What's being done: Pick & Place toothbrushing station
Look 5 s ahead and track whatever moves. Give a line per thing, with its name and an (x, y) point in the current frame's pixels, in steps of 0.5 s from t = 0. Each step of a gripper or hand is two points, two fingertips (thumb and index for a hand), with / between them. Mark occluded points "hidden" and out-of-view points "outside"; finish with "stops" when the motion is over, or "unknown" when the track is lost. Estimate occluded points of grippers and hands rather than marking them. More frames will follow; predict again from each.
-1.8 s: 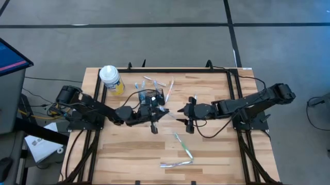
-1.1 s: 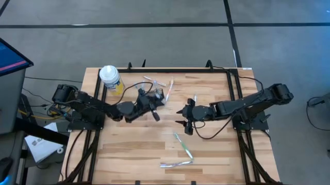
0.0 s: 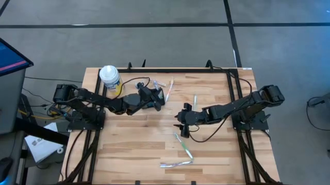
robot's left gripper: (161, 88)/(161, 88) (162, 88)/(162, 89) (164, 92)/(164, 92) (165, 93)/(166, 94) (166, 95)/(167, 96) (165, 94)/(167, 97) (166, 93)/(168, 96) (165, 92)/(167, 95) (163, 89)/(165, 92) (160, 83)/(165, 88) (152, 69)/(155, 72)

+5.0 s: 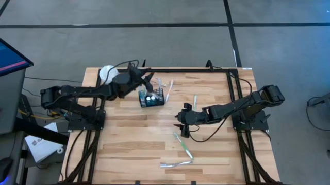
hand on the left: outside outside outside (141, 178)/(131, 166) (139, 180)/(133, 166) (137, 180)/(134, 169) (136, 179)/(134, 173) (138, 177)/(135, 171) (140, 176)/(137, 170) (139, 176)/(136, 169) (136, 178)/(133, 169)
robot's left gripper: (151, 68)/(155, 71) (150, 59)/(154, 62) (152, 57)/(155, 59) (155, 59)/(157, 62) (156, 63)/(158, 66) (155, 71)/(156, 74) (154, 78)/(154, 81) stops

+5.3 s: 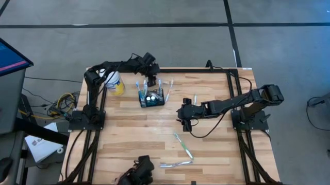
pink toothbrush: (157, 81) (157, 81) (159, 78) (160, 77) (160, 78) (160, 79) (160, 79) (160, 79) (160, 79) (160, 79) (163, 73)
robot's left gripper: (156, 75)/(157, 79) (156, 79)/(156, 80) (158, 77)/(158, 77) (159, 75)/(159, 75) (159, 74)/(159, 74) (158, 74)/(158, 76) (154, 74)/(155, 78) (154, 76)/(155, 80) (153, 78)/(154, 81) (153, 81)/(153, 81) (154, 76)/(155, 77)

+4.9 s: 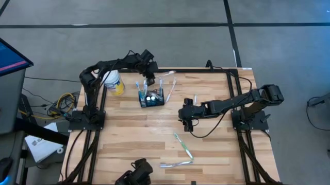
pink toothbrush: (163, 75) (162, 65) (159, 63) (152, 70) (146, 79) (146, 85) (148, 90) (152, 94) (156, 96) (159, 98) (159, 97)
robot's left gripper: (154, 78)/(154, 78) (154, 69)/(154, 70) (152, 69)/(152, 69) (148, 76)/(148, 76) (145, 84)/(145, 85) (142, 91)/(142, 91) (147, 96)/(147, 96) (155, 100)/(155, 100) (160, 101)/(160, 101) stops
robot's right gripper: (178, 120)/(179, 112) (178, 120)/(178, 112) (175, 119)/(176, 112) (171, 117)/(172, 110) (165, 112)/(166, 104) (161, 101)/(163, 94) (158, 98)/(159, 90) (157, 97)/(158, 89) (157, 97)/(158, 89) (159, 94)/(159, 94) (159, 94)/(159, 94)

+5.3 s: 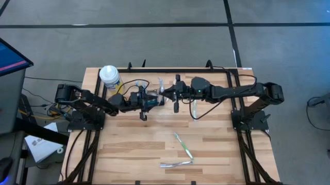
pink toothbrush: (159, 96) (162, 86) (161, 84) (161, 83) (159, 85) (158, 87) (157, 88) (157, 90) stops
robot's right gripper: (159, 92)/(159, 92) (161, 84)/(161, 84) (160, 81)/(160, 81) (160, 80)/(160, 80) (157, 83)/(157, 82) (157, 84)/(157, 84) (157, 86)/(157, 85) (155, 90)/(156, 89) stops

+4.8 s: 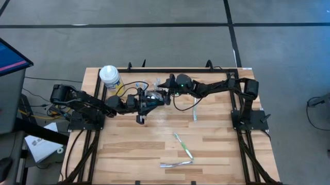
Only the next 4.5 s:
robot's right gripper: (156, 91)/(157, 87) (160, 91)/(161, 87) (175, 97)/(176, 92) (186, 100)/(187, 96) (194, 107)/(194, 103) (198, 112)/(195, 109) (198, 114)/(194, 111) (198, 114)/(195, 112) (196, 115)/(193, 113) (196, 112)/(193, 110)

